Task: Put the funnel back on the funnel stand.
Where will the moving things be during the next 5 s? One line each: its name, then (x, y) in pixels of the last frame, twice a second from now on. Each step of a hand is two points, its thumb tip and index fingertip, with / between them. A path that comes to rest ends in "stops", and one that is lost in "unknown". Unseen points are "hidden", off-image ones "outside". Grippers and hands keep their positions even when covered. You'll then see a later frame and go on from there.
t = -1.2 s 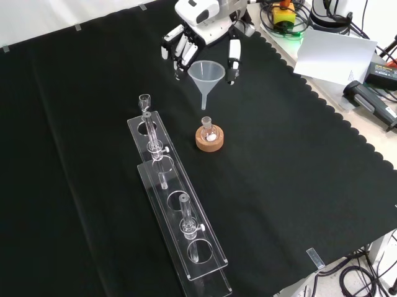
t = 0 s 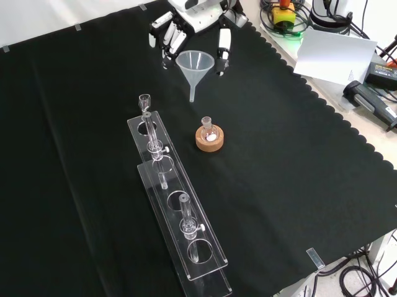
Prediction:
translucent plastic funnel: (195, 69) (182, 65) (170, 69) (160, 78) (147, 86) (148, 89) (152, 93) (154, 100) (150, 106) (145, 113) (144, 119)
white five-fingered robot hand: (220, 73)/(166, 66) (208, 71)/(152, 63) (197, 75)/(140, 69) (188, 84)/(130, 80) (175, 93)/(116, 89) (176, 96)/(117, 93) (181, 100)/(122, 98) (183, 105)/(125, 105) (178, 111)/(121, 113) (174, 118)/(117, 121) (174, 120)/(116, 126)

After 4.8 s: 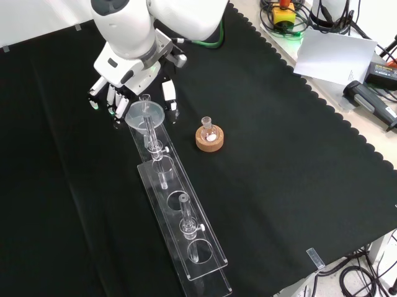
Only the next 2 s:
white five-fingered robot hand: (173, 121)/(117, 126) (174, 119)/(115, 127) (175, 114)/(109, 123) (174, 100)/(100, 105) (175, 85)/(100, 88)

